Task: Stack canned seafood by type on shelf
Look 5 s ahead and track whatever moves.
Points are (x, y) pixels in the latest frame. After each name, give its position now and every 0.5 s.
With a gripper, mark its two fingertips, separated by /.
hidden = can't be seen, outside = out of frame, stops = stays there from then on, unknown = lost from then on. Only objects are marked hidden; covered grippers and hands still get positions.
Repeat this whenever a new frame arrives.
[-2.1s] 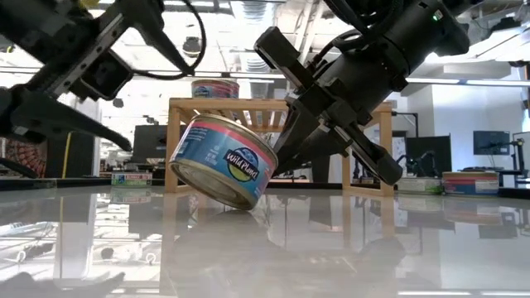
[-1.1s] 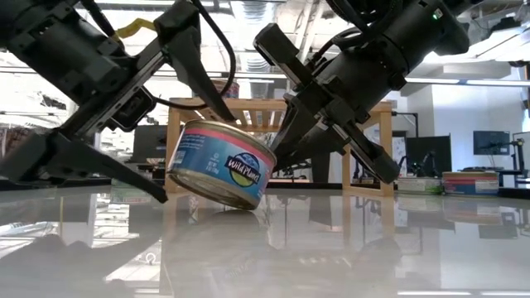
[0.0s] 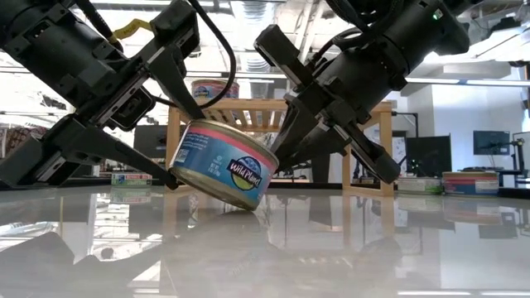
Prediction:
blue and pink Wild Planet can: (224, 165) (225, 164) (232, 148) (236, 77) (229, 0) (211, 45) (210, 53) (209, 61) (209, 70) (216, 70) (216, 70)
robot's left gripper: (183, 176)/(217, 137) (185, 175)/(217, 136) (184, 167)/(216, 126) (218, 66)/(234, 28) (211, 11)/outside (196, 60)/(203, 39) (202, 81)/(210, 62) (201, 80)/(209, 62) (195, 82)/(204, 64) (200, 90)/(210, 72) (200, 90)/(210, 72)
robot's right gripper: (265, 170)/(268, 172) (267, 163)/(285, 180) (419, 137)/(432, 150) outside (486, 150)/(502, 166) (347, 131)/(366, 148) (322, 130)/(341, 146) stops

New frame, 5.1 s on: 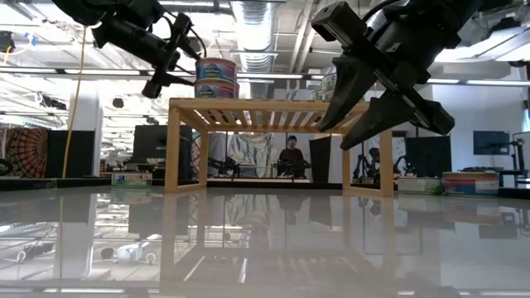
green Bumble Bee tuna can: (132, 180) (132, 180) (132, 180) (132, 180) (132, 180) (131, 180) (122, 180) (98, 181) (73, 181) (72, 181) (64, 183)
robot's left gripper: (202, 88)/(211, 71) (198, 76)/(206, 57) (171, 78)/(182, 63) (145, 92)/(158, 80) (126, 141)/(143, 139) (120, 176)/(137, 176) (107, 175)/(125, 176) (71, 176)/(95, 174) (74, 157)/(99, 150) (58, 173)/(84, 172) (56, 175)/(83, 172)
robot's right gripper: (323, 131)/(343, 147) (324, 131)/(343, 147) (337, 140)/(356, 154) (347, 149)/(366, 160) (335, 147)/(355, 159) (325, 139)/(344, 153) (325, 139)/(345, 153) (335, 141)/(354, 155) (345, 140)/(364, 155) (341, 136)/(359, 152) (339, 135)/(357, 151)

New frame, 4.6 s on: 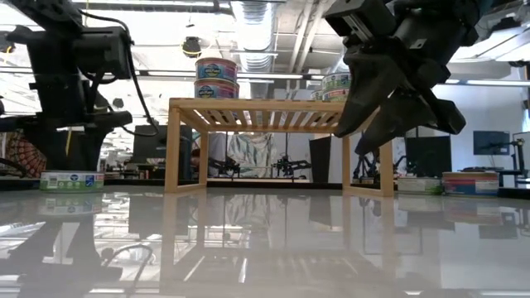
green Bumble Bee tuna can: (72, 181) (62, 183) (148, 191) (169, 193) (174, 193) (186, 190) (201, 186) (204, 185) stops
robot's left gripper: (56, 176)/(82, 176) (56, 178)/(83, 173) (139, 148)/(160, 110) (107, 140)/(130, 106) (64, 166)/(97, 127) (108, 207)/(148, 170) (122, 194)/(157, 166) (159, 164)/(188, 141) (205, 152)/(226, 146) (200, 177)/(221, 174) (207, 183)/(230, 171)
robot's right gripper: (341, 136)/(359, 152) (338, 135)/(356, 151) (336, 136)/(354, 151) (333, 127)/(351, 146) (333, 127)/(350, 145) (343, 126)/(358, 144) (365, 130)/(377, 147) (358, 132)/(369, 148) (358, 132)/(370, 148) (358, 132)/(370, 148) (369, 136)/(380, 152)

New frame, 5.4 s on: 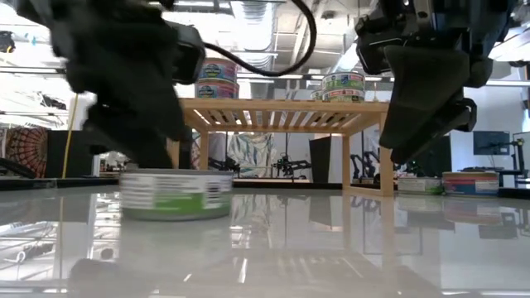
green Bumble Bee tuna can: (176, 195) (140, 195) (143, 195) (166, 194) (201, 192) (229, 190) (229, 190) (229, 190) (231, 191) (246, 192) (308, 191)
robot's left gripper: (142, 187)/(151, 156) (144, 96)/(160, 61) (71, 152)/(109, 116) (141, 170)/(171, 151) (177, 160)/(205, 142) (159, 141)/(187, 118) (137, 108)/(160, 95) (132, 101)/(155, 89) (137, 100)/(161, 85) (154, 94)/(179, 71) (200, 96)/(229, 58)
robot's right gripper: (389, 147)/(398, 162) (370, 119)/(379, 142) (315, 58)/(322, 90) (305, 64)/(312, 91) (345, 88)/(349, 112) (294, 108)/(306, 125) (251, 149)/(268, 168) (253, 168)/(264, 178) (262, 175)/(270, 183) (269, 180)/(272, 182) (321, 174)/(321, 174)

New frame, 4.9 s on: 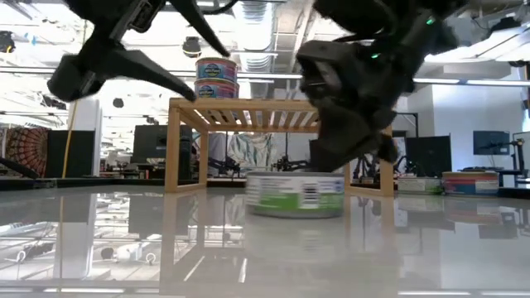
green Bumble Bee tuna can: (295, 195) (338, 190) (359, 195) (359, 195) (359, 195) (359, 195) (359, 195) (363, 199) (364, 199) (369, 199) (354, 200)
robot's left gripper: (197, 88)/(224, 52) (202, 111)/(230, 76) (195, 81)/(217, 53) (198, 90)/(214, 61) (311, 102)/(329, 81) (359, 144)/(359, 144) (349, 170)/(349, 170) (272, 200)/(272, 200) (316, 126)/(316, 126) (359, 174)/(359, 174) (275, 201)/(275, 201)
robot's right gripper: (305, 177)/(306, 178) (368, 157)/(369, 158) (392, 150)/(393, 151) (409, 133)/(410, 134) (388, 113)/(389, 113) (366, 156)/(366, 156) (363, 174)/(363, 174) (422, 154)/(422, 155) (355, 134)/(356, 135) (368, 181)/(369, 182) (423, 185)/(424, 186)

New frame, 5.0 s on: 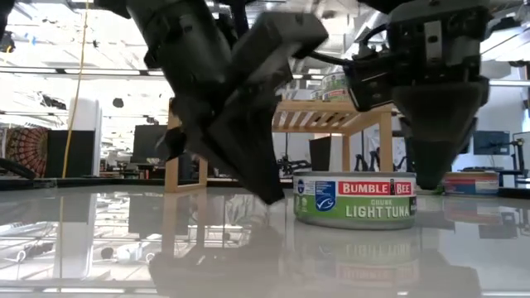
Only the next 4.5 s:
green Bumble Bee tuna can: (354, 200) (354, 200) (354, 200) (354, 200) (354, 200) (354, 200) (354, 200) (354, 200) (350, 200) (340, 201)
robot's left gripper: (275, 201)/(275, 201) (209, 134)/(209, 134) (180, 132)/(180, 132) (200, 114)/(200, 114) (204, 115)/(210, 104) (205, 114)/(215, 97) stops
robot's right gripper: (423, 185)/(424, 186) (476, 131)/(476, 133) outside (484, 144)/(486, 147) (421, 145)/(424, 149) (393, 114)/(400, 130) (381, 82)/(392, 125) (361, 125)/(376, 148) (390, 178)/(411, 192) (368, 152)/(390, 172)

